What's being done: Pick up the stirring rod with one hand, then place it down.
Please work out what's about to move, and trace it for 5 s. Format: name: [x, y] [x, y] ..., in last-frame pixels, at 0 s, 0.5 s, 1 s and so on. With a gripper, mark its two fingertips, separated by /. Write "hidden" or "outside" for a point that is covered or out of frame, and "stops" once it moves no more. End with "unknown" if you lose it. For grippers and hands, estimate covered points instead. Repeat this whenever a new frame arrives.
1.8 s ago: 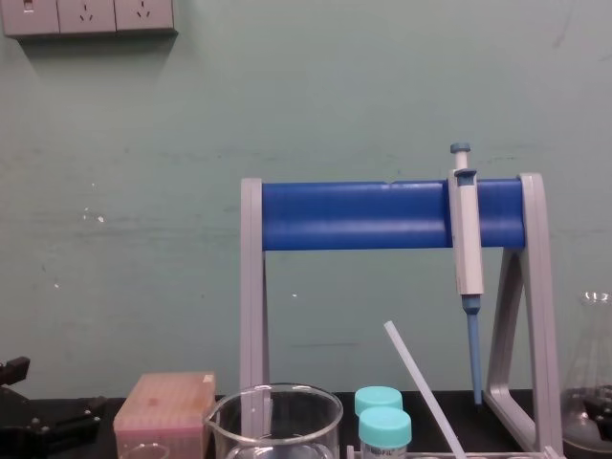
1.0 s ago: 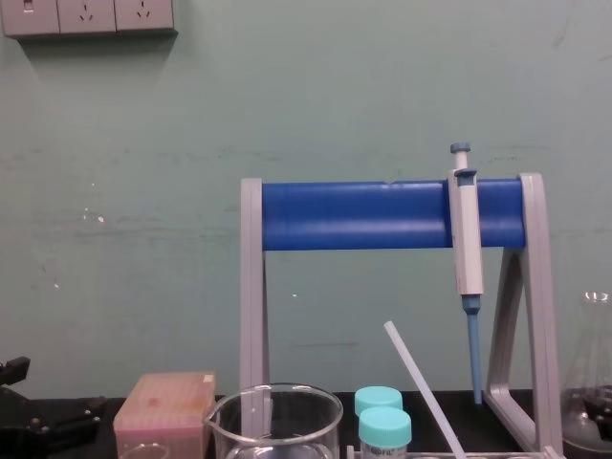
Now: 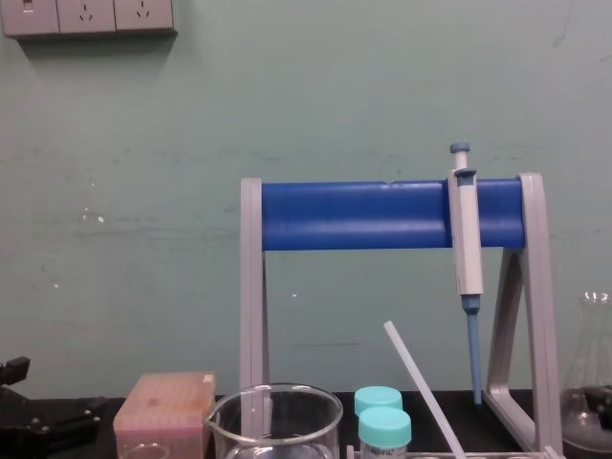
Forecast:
white plastic stirring rod: [458, 451] [458, 451] [458, 451] [458, 451] [458, 451] [458, 451] [458, 451] [457, 441] [464, 333] [474, 221] [484, 188]
right black gripper: [586, 400]/[606, 392] [469, 305]/[513, 296] [381, 290]/[438, 274] [354, 366]/[408, 341] [356, 383]/[408, 356] [363, 380]/[403, 359] [377, 373]/[394, 364] [384, 361]/[394, 355] [413, 247]/[422, 241] [444, 129]/[452, 124] [456, 93]/[463, 88]

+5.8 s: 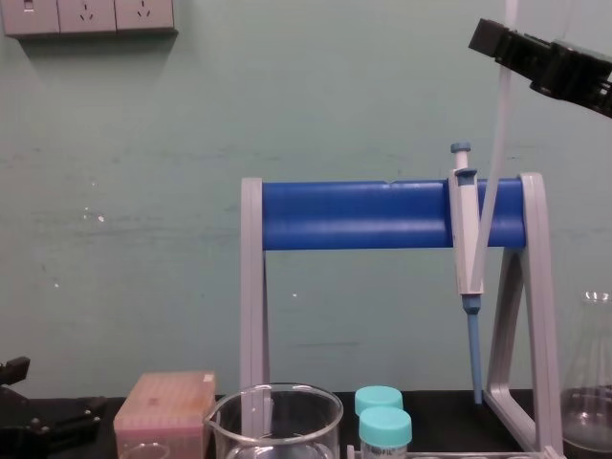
white plastic stirring rod: [500, 136] [498, 142] [497, 159] [499, 219] [501, 279] [490, 338] [482, 384] [478, 410] [475, 436] [468, 436] [462, 449]
right black gripper: [474, 35]/[481, 32] [472, 44]/[478, 40] [469, 62]/[475, 59] [465, 122]/[472, 117] [461, 181]/[469, 175] [448, 239]/[455, 234] [438, 285]/[446, 280] [432, 313]/[441, 308] [426, 340]/[436, 336] [419, 340]/[437, 334] [404, 343]/[444, 327]

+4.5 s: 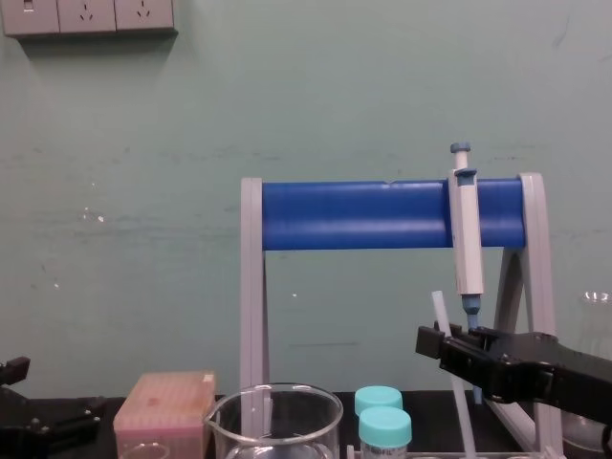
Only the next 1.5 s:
white plastic stirring rod: [468, 436] [462, 449] stops
right black gripper: [419, 340]/[437, 334] [404, 343]/[444, 327] [493, 356]/[520, 345] [581, 369]/[596, 364]

